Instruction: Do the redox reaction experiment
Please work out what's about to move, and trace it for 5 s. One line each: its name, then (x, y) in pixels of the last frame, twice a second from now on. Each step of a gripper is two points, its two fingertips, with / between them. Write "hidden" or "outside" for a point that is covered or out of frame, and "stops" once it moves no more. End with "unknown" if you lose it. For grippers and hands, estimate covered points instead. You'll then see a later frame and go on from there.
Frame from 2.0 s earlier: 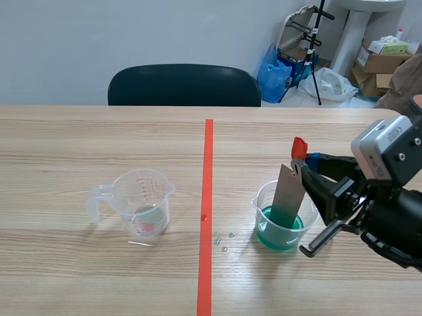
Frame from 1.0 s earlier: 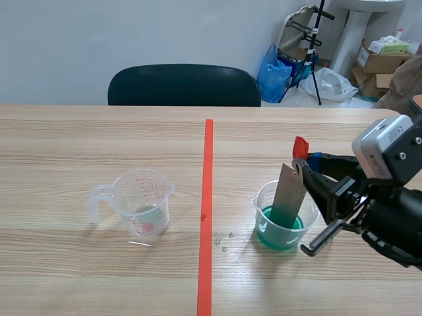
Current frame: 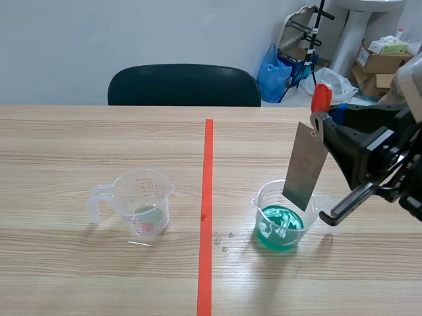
metal plate with red handle: (308, 154) (304, 145) (315, 130) stops
robot's right gripper: (322, 112)/(324, 111) (321, 99)/(323, 98) (331, 83)/(332, 81) stops

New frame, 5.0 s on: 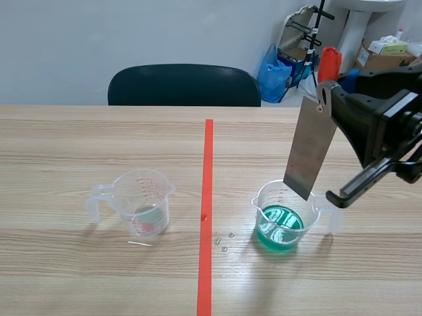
robot's left gripper: outside outside (10, 226)/(10, 226) (174, 166)/(174, 166) (249, 160)/(249, 160) (266, 153)/(266, 153) (241, 156)/(241, 156) (60, 183)/(60, 183) outside outside outside

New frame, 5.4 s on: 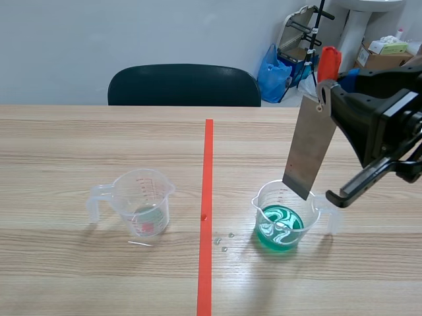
metal plate with red handle: (312, 130) (312, 130) (312, 130) (312, 130) (312, 130) (312, 130) (312, 130) (312, 130) (312, 130) (303, 149) (293, 173)
robot's right gripper: (330, 82)/(331, 81) (330, 82)/(331, 81) (330, 82)/(331, 81) (330, 82)/(331, 81) (330, 82)/(331, 81) (330, 82)/(331, 81) (330, 82)/(331, 81) (330, 82)/(331, 81) (330, 82)/(331, 81) (316, 106)/(318, 105) (303, 137)/(304, 136)

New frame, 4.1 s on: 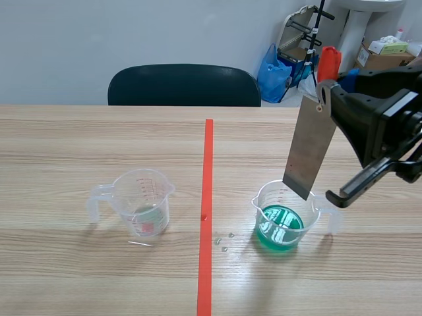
metal plate with red handle: (312, 130) (301, 154) (291, 178) (293, 184) (295, 189) stops
robot's right gripper: (330, 82)/(331, 80) (314, 112)/(315, 111) (304, 142)/(306, 141) (305, 164)/(307, 163) (310, 161)/(311, 160) stops

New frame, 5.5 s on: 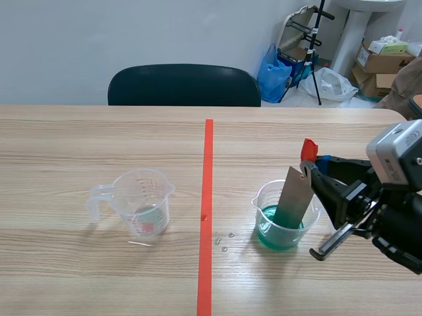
metal plate with red handle: (296, 189) (296, 189) (296, 189) (296, 189) (296, 189) (296, 189) (298, 184) (307, 157) (313, 133) (316, 124) (317, 123)
robot's right gripper: (310, 162)/(311, 161) (310, 162)/(311, 161) (310, 162)/(311, 161) (310, 162)/(311, 161) (310, 162)/(311, 161) (310, 162)/(311, 161) (313, 150)/(314, 149) (323, 115)/(324, 113) (330, 85)/(332, 84) (336, 73)/(338, 72) (336, 74)/(338, 72)

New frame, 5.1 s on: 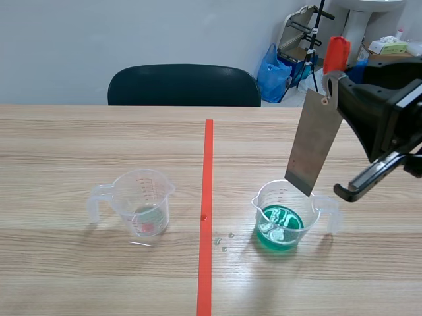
robot's left gripper: outside outside outside outside outside outside outside outside outside (112, 182)/(112, 182) (234, 170)/(234, 170)

